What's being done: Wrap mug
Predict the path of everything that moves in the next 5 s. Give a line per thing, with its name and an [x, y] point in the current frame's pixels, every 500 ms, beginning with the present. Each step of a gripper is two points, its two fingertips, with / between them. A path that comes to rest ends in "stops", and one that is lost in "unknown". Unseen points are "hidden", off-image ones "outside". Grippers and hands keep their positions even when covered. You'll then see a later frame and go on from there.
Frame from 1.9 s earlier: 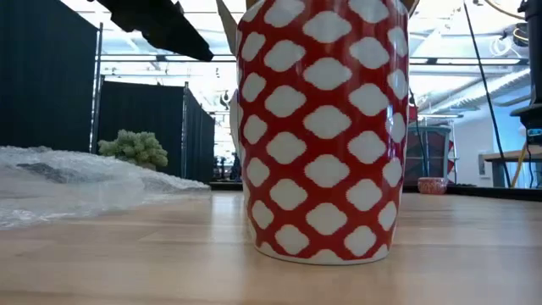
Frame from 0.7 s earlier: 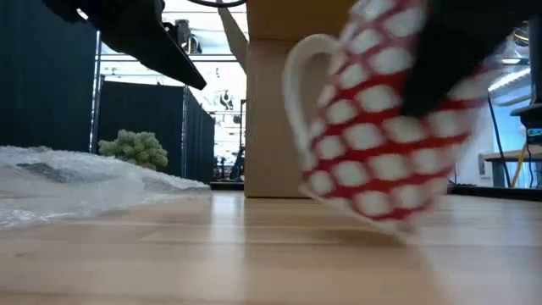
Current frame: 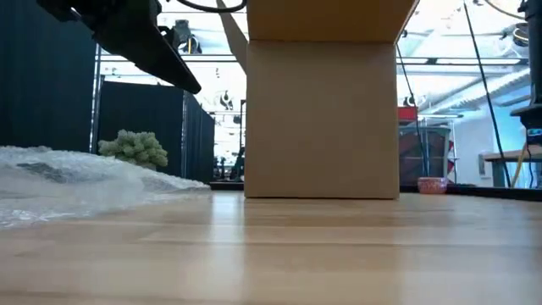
bubble wrap sheet: [80, 184] [80, 184] [80, 184] [80, 184] [80, 184] [80, 184] [80, 184] [80, 184] [104, 203] [111, 211] [108, 202]
left gripper: [196, 94]/[201, 88] [196, 93]/[201, 87] [196, 92]/[202, 86] [196, 93]/[201, 87] [196, 93]/[201, 87] [148, 127]/[158, 122] [122, 139]/[137, 135] [125, 142]/[142, 137] [154, 119]/[162, 113] [165, 152]/[182, 151] [174, 183]/[195, 180]
right gripper: outside outside outside outside outside [381, 20]/[391, 15] [125, 98]/[154, 98] [59, 194]/[87, 189] [200, 191]/[210, 186] [210, 175]/[218, 170] [138, 225]/[152, 222]

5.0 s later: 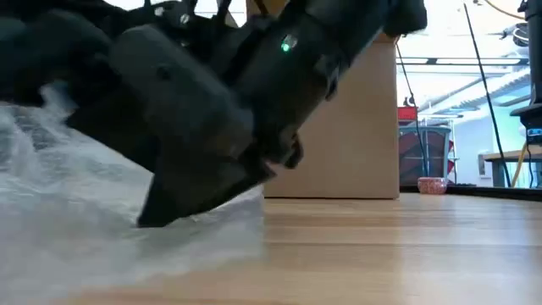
bubble wrap sheet: [108, 202] [199, 136] [250, 186] [260, 213] [268, 233] [270, 239] [271, 239] [271, 239] [271, 239] [271, 238] [268, 203]
left gripper: [174, 183]/[195, 180] [123, 203]/[133, 197] [108, 168]/[114, 163] [139, 116]/[145, 111] [155, 117]/[164, 112] [168, 163]/[178, 158] [189, 145]/[194, 141] [181, 143]/[188, 138] [191, 184]/[198, 179] [207, 185]/[213, 181] [199, 160]/[212, 157]
right gripper: [138, 225]/[152, 222] [220, 239]/[235, 236] [413, 240]/[408, 227] [467, 232]/[454, 222] [496, 227]/[478, 219] [503, 219]/[486, 211] [521, 206]/[506, 201] outside [452, 199]/[436, 190] [300, 232]/[311, 226] [346, 241]/[325, 233]

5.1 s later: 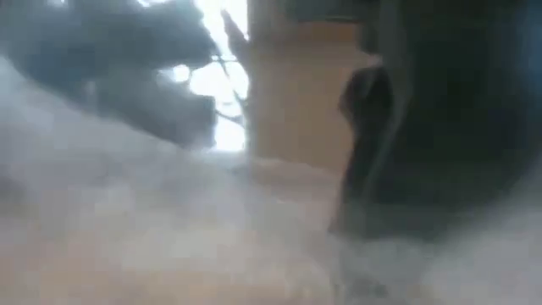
bubble wrap sheet: [267, 195] [286, 199] [298, 197] [307, 211] [311, 233] [296, 216] [285, 214] stops
left gripper: [196, 154]/[212, 151] [167, 174]/[183, 172] [146, 182]/[165, 184] [144, 167]/[158, 168] [133, 172]/[142, 167] [97, 197]/[110, 196] [99, 180]/[109, 176] [104, 153]/[112, 149] [97, 144]/[110, 146] [93, 142]/[110, 147] [104, 145]/[115, 144]
right gripper: [364, 241]/[334, 232] [451, 222]/[418, 201] [521, 201]/[486, 171] [524, 167]/[485, 145] [538, 208]/[493, 177] [540, 218]/[497, 184] outside outside outside outside outside

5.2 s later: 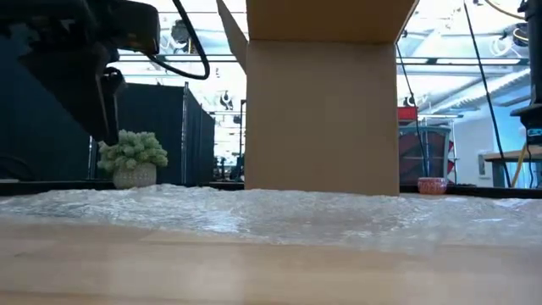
red and white patterned mug: hidden hidden hidden [440, 33] [292, 91] [277, 140] [267, 148] [264, 152] stops
bubble wrap sheet: [284, 215] [284, 215] [284, 215] [284, 215] [284, 216] [284, 216] [284, 217] [284, 217] [284, 217] [281, 212] [266, 186]
left gripper: [108, 146]/[117, 143] [114, 144]/[123, 142] [120, 143]/[129, 141] [130, 155]/[138, 152] [141, 165]/[149, 160] [150, 160]/[158, 155] stops
right gripper: outside outside outside outside [303, 65]/[316, 72] [280, 118]/[295, 123] [300, 107]/[307, 106] [356, 75]/[343, 60] outside outside outside

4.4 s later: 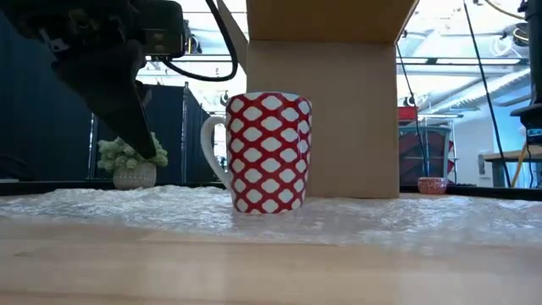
red and white patterned mug: [264, 152] [264, 152] [264, 152] [264, 152] [264, 152] [260, 151] [251, 150] [253, 151] [253, 150] [253, 149] [257, 149]
bubble wrap sheet: [284, 217] [269, 191] [253, 165] [238, 146] [227, 155] [226, 156] [222, 158] [224, 158] [218, 160] stops
left gripper: [148, 159]/[156, 154] [150, 158]/[158, 153] [152, 157]/[160, 152] [163, 137]/[170, 132] [205, 71]/[211, 65] [229, 117]/[237, 110] [222, 118]/[232, 111] [224, 117]/[235, 110] [228, 93]/[237, 85] [234, 86]/[242, 79] [240, 103]/[248, 96]
right gripper: outside outside outside [299, 44]/[308, 49] [265, 90]/[276, 95] [260, 98]/[273, 101] [266, 79]/[281, 81] [265, 101]/[280, 104] [257, 119]/[272, 122] [264, 102]/[279, 102] [284, 64]/[297, 61]

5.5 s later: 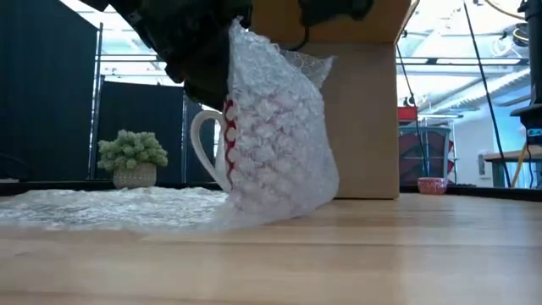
red and white patterned mug: [260, 148] [261, 149] [267, 149] [275, 150] [277, 151] stops
bubble wrap sheet: [222, 163] [220, 167] [216, 176] [216, 179] [218, 178] [220, 177] stops
left gripper: [246, 120]/[255, 112] [246, 120]/[256, 112] [245, 108]/[254, 100] [246, 93]/[254, 86] [255, 103]/[264, 95] [263, 110]/[273, 102] [263, 110]/[273, 102] [263, 110]/[273, 102] [263, 110]/[273, 102] [264, 103]/[274, 94] [265, 95]/[275, 87]
right gripper: [303, 25]/[315, 20] [263, 87]/[279, 85] [247, 145]/[261, 135] [264, 145]/[275, 133] [294, 103]/[296, 94] [317, 73]/[313, 67] [308, 91]/[313, 89] [298, 108]/[311, 109] [283, 121]/[296, 122] [293, 118]/[306, 119] [304, 114]/[315, 115]

